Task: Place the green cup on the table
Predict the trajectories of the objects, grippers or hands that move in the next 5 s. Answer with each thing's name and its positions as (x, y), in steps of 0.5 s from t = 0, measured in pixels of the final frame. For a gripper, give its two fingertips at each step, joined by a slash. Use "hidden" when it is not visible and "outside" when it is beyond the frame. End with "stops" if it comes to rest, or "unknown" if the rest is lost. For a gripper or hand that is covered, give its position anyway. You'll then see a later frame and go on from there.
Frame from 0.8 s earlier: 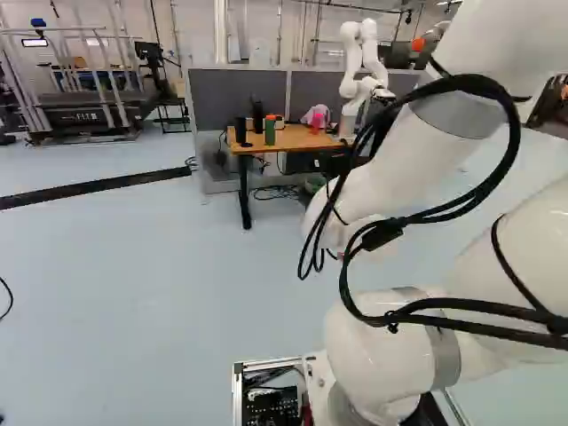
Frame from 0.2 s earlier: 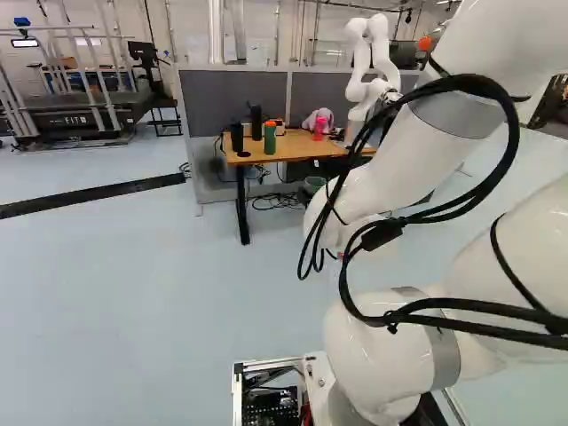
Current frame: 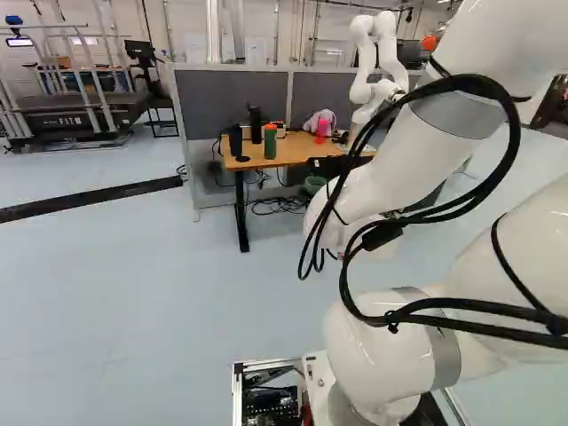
light green cup: (315, 195) (315, 195) (315, 192) (316, 179) hidden hidden hidden hidden hidden hidden hidden
robot gripper: (304, 197)/(328, 196) (304, 197)/(328, 196) (303, 191)/(328, 190) (305, 179)/(328, 178) (306, 166)/(328, 166) (306, 156)/(327, 155) (304, 149)/(324, 148) (301, 145)/(320, 144) (297, 147)/(315, 146) (294, 152)/(311, 151) (291, 159)/(309, 158)

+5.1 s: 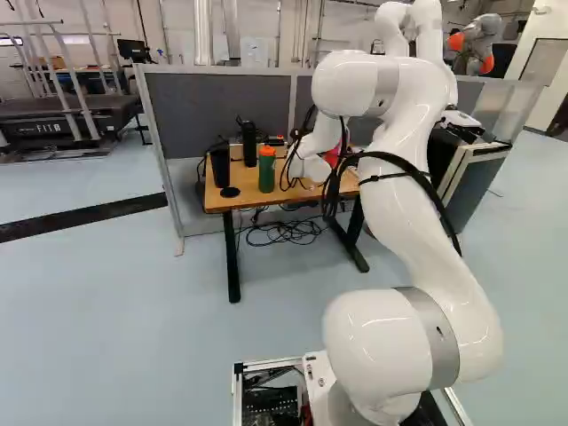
robot gripper: (291, 160)/(309, 159) (287, 158)/(313, 157) (285, 156)/(315, 155) (283, 156)/(316, 155) (283, 158)/(317, 157) (282, 161)/(318, 160) (283, 164)/(320, 163) (284, 168)/(323, 168) (287, 176)/(328, 175) (290, 185)/(334, 185) (292, 192)/(338, 191)

